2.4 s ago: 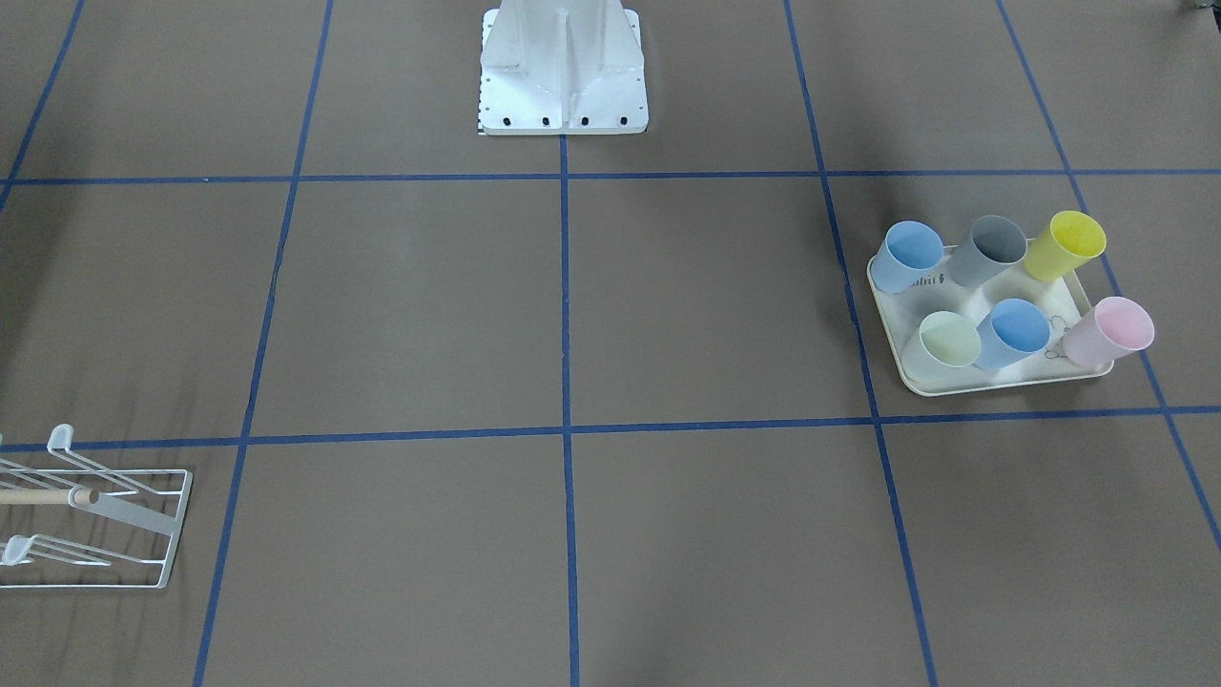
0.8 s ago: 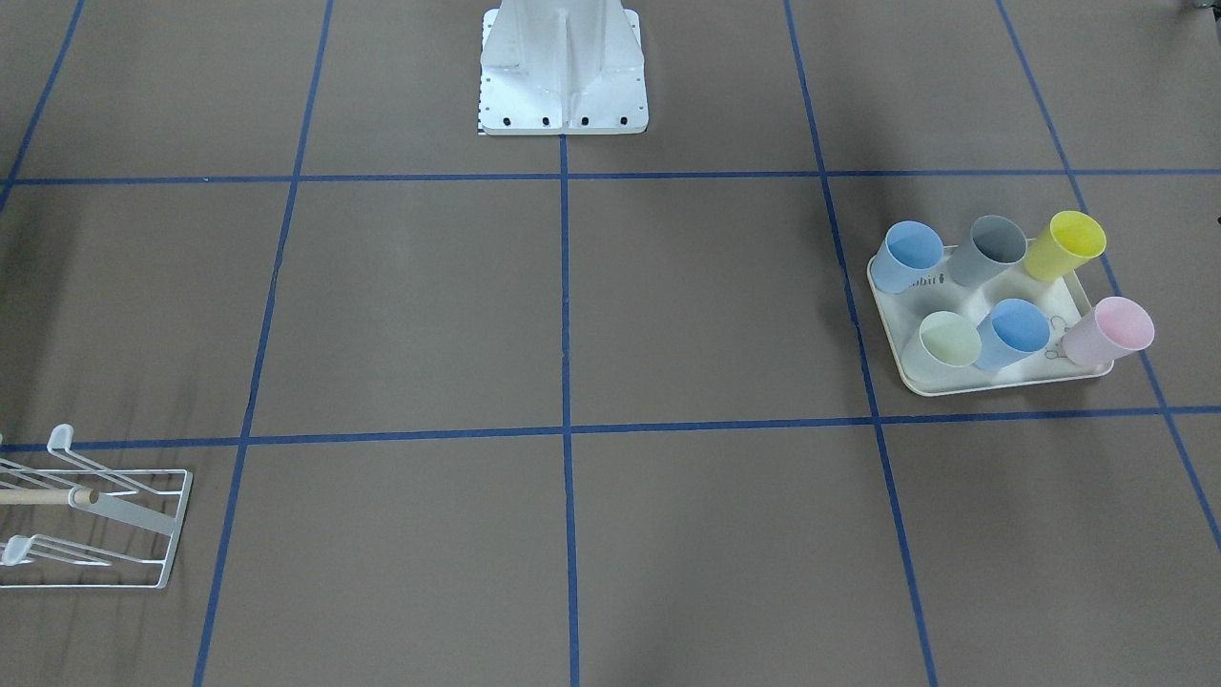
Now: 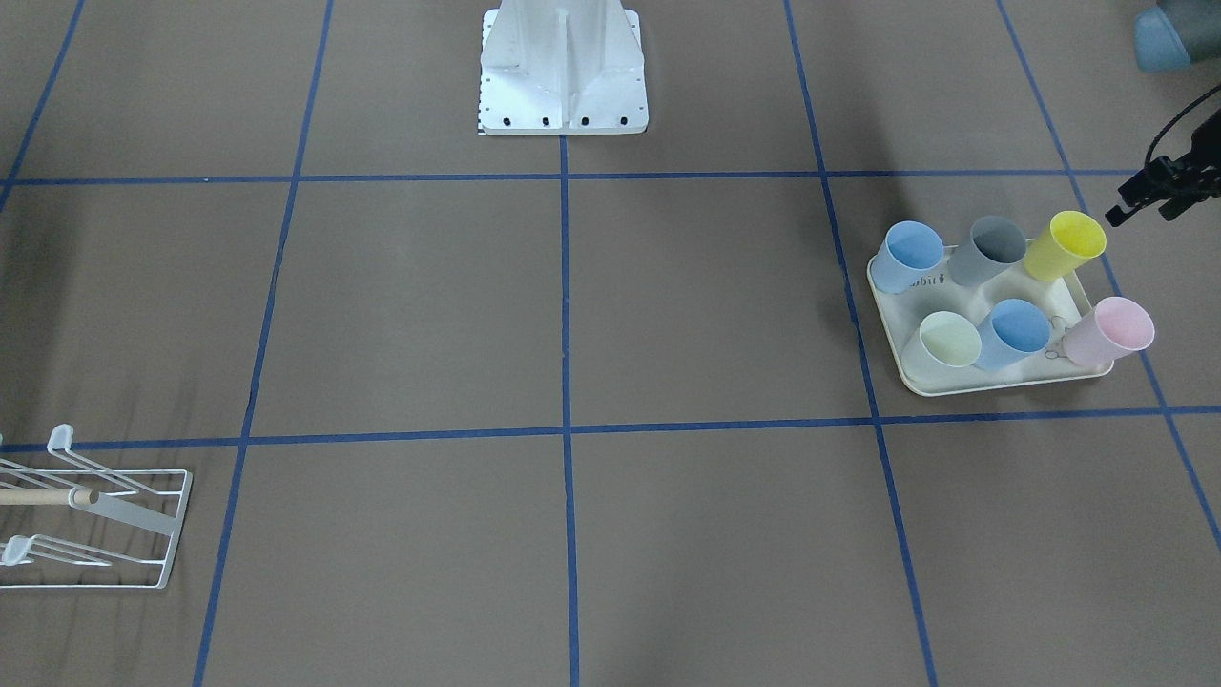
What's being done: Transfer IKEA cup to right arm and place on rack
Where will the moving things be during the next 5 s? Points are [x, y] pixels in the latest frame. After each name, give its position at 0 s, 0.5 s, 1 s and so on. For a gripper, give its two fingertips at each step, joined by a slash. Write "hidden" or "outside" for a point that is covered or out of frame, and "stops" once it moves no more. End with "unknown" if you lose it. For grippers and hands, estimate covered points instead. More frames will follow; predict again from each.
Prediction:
yellow plastic cup: [1065, 246] [1065, 246] [1065, 246] [1065, 246] [1073, 239] [1087, 226] [1102, 214] [1117, 199] [1132, 181] [1148, 163] [1124, 182]
robot's left gripper: [1161, 217]/[1111, 222] [1135, 219]/[1084, 223] [1122, 221]/[1076, 225] [1113, 224]/[1072, 228] [1100, 225]/[1067, 228] [1091, 231]/[1074, 232] [1107, 223]/[1105, 223] [1144, 171]/[1143, 171] [1165, 133]/[1164, 133] [1170, 150]/[1169, 150] [1167, 165]/[1167, 165]

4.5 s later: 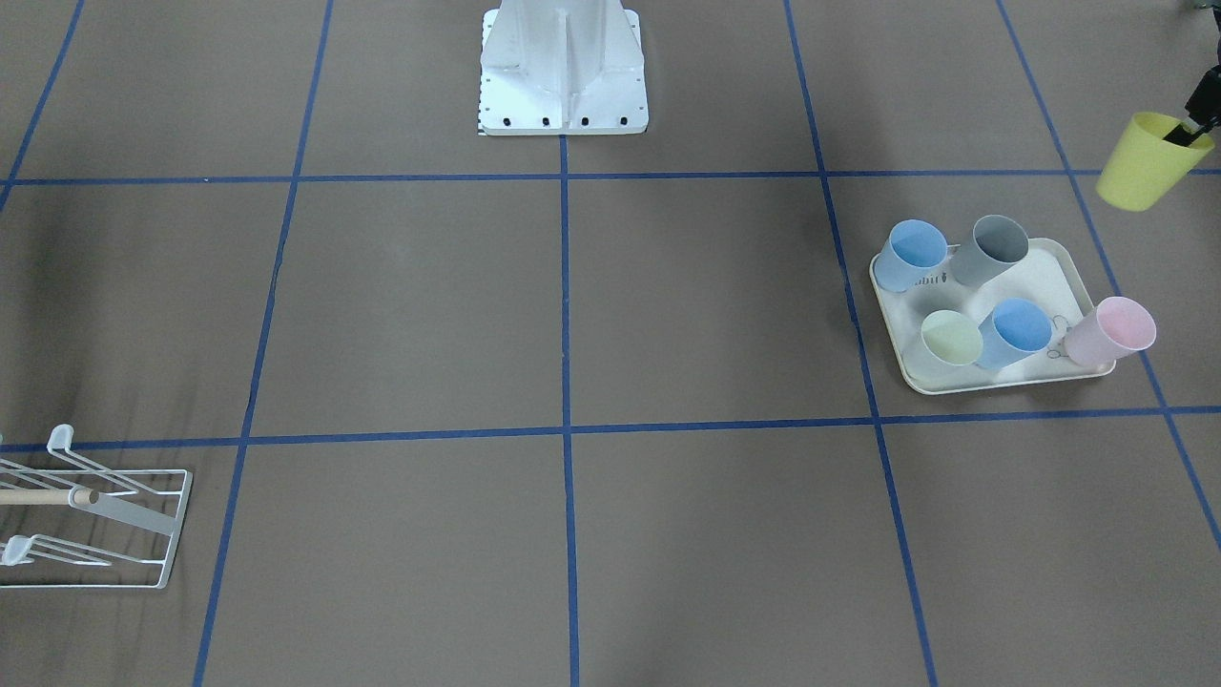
yellow plastic cup: [1148, 162] [1124, 183] [1099, 203] [1016, 227] [914, 248] [840, 212] [766, 176] [704, 147] [679, 137] [653, 128] [630, 120]
robot's left gripper: [1170, 150]/[1169, 151] [1167, 165]/[1167, 165] [1119, 180]/[1119, 180] [1020, 221]/[1020, 221] [909, 230]/[910, 230] [811, 191]/[811, 191] [736, 171]/[737, 171] [693, 143]/[694, 143] [660, 126]/[661, 126] [639, 125]/[640, 124] [627, 124]/[627, 123]
robot's right gripper: outside outside [89, 350]/outside [238, 345]/[167, 371] [388, 297]/[344, 328] [508, 222]/[483, 263] [547, 181]/[530, 228] [563, 169]/[547, 214] [568, 164]/[553, 208] [580, 152]/[564, 198] [585, 149]/[569, 195]

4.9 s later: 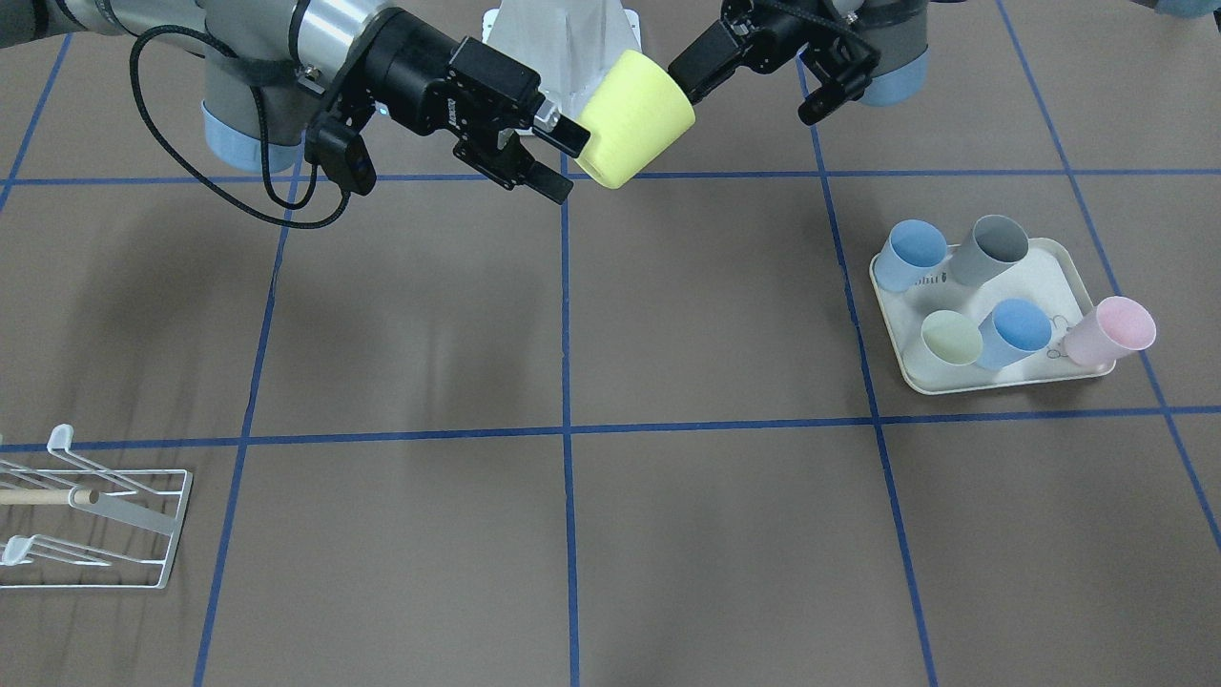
yellow plastic cup: [632, 120] [621, 120] [612, 123] [604, 133] [599, 134] [598, 135] [550, 166] [446, 237] [364, 294] hidden hidden
robot's left gripper: [627, 124]/[628, 123] [622, 124]/[622, 123] [611, 126]/[612, 125] [604, 136]/[604, 135] [598, 136]/[598, 135] [591, 140]/[594, 128] [604, 142]/[612, 108] [623, 157]/[626, 117] [693, 183]/[655, 143] [780, 178]/[719, 161] [820, 171]/[756, 165]
robot's right gripper: [585, 149]/[569, 195] [589, 147]/[572, 193] [596, 142]/[579, 186] [597, 135]/[581, 180] [597, 137]/[581, 180] [601, 150]/[589, 182] [562, 174]/[553, 207] [446, 242]/[443, 277] [294, 352]/[268, 379] [23, 421]/outside outside

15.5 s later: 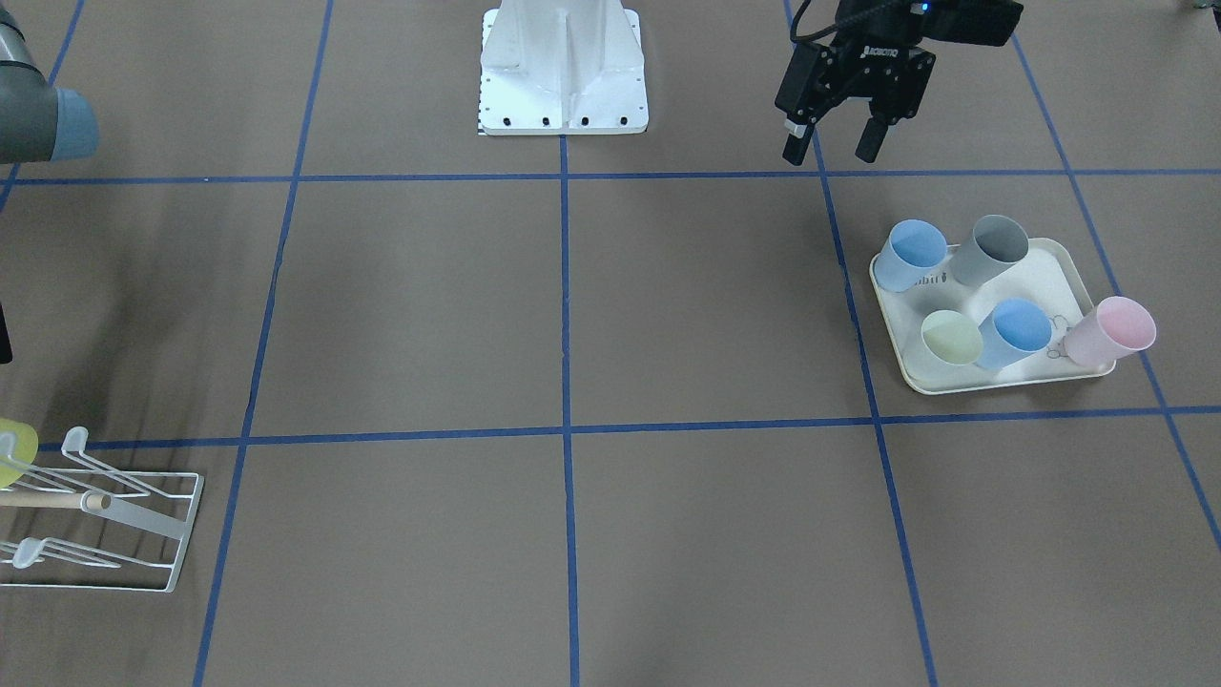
robot's left gripper: [863, 162]/[796, 164] [956, 170]/[884, 181] [1030, 158]/[956, 169] [1083, 134]/[1009, 144] [1106, 118]/[1039, 125] [1138, 153]/[1074, 167] [1117, 178]/[1057, 191] [1085, 200]/[1026, 211] [1064, 221]/[1005, 230] [1044, 224]/[990, 231] [1039, 230]/[996, 236]
robot's right gripper: outside [45, 381]/outside [160, 343]/[80, 376] [263, 302]/[199, 340] [328, 281]/[271, 318] [333, 275]/[279, 309] [355, 257]/[301, 294] stops

